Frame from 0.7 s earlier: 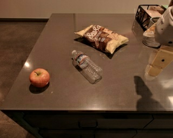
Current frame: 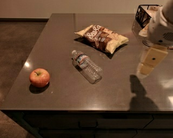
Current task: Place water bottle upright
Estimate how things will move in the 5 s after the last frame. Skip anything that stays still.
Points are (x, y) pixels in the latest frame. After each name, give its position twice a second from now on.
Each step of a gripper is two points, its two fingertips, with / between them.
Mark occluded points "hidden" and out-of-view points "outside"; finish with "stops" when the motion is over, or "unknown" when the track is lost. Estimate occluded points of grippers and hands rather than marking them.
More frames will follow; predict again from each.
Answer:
clear plastic water bottle: (88, 66) (88, 66) (88, 66) (88, 66) (88, 66) (88, 66) (88, 65) (89, 65) (88, 62) (83, 56) (77, 48)
robot gripper: (140, 76)/(145, 52) (117, 70)/(124, 47) (96, 66)/(105, 44) (80, 66)/(94, 44) (71, 67)/(90, 46) (66, 68)/(90, 48) (70, 66)/(88, 52) (75, 64)/(86, 55) (74, 62)/(83, 54) (71, 56)/(78, 49) (65, 47)/(72, 39)

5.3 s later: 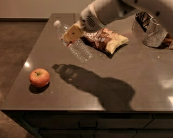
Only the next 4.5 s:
clear plastic water bottle: (74, 42) (76, 35) (83, 30) (87, 30) (90, 34) (92, 39) (91, 42) (90, 43) (92, 44) (88, 47)
robot gripper: (62, 41)/(69, 33) (66, 33)/(73, 25) (75, 27)/(80, 20) (81, 29)/(86, 20) (85, 34)/(89, 25) (88, 39)/(91, 30) (88, 42)/(92, 32) (88, 45)/(93, 34) (88, 47)/(94, 36) (90, 58)/(103, 27)

